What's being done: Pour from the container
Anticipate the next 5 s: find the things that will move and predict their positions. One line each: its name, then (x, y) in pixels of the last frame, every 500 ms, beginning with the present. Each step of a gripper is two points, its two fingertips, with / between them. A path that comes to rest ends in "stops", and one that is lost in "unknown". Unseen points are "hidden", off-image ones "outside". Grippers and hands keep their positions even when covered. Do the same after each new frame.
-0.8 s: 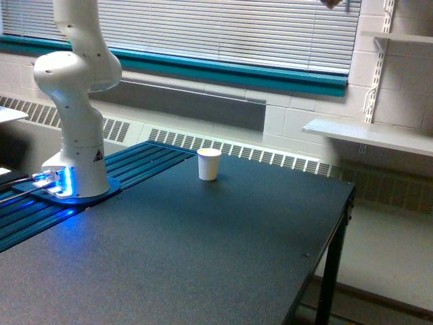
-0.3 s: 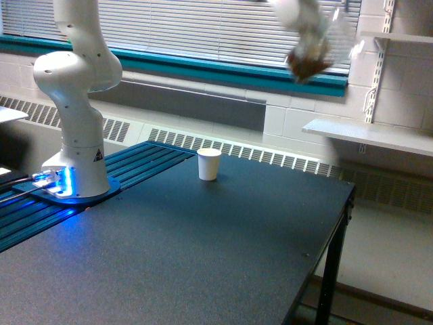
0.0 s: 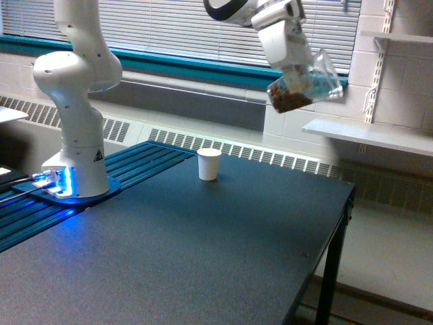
clear plastic cup: (306, 83) (288, 84) (271, 92) (256, 99) (245, 103) (232, 107) (212, 112) (197, 116) (190, 121) (189, 128) (190, 132)
brown pellets: (288, 100) (272, 100) (258, 106) (245, 110) (234, 113) (222, 115) (202, 120) (186, 124) (181, 128) (180, 134) (182, 138)
white robot gripper: (296, 92)/(307, 86) (279, 91)/(289, 85) (265, 98)/(272, 93) (251, 105)/(257, 100) (241, 107)/(245, 103) (228, 111)/(232, 107) (207, 116)/(211, 111) (190, 121)/(196, 116) (184, 127)/(190, 121) (182, 133)/(189, 128) (184, 137)/(190, 131)

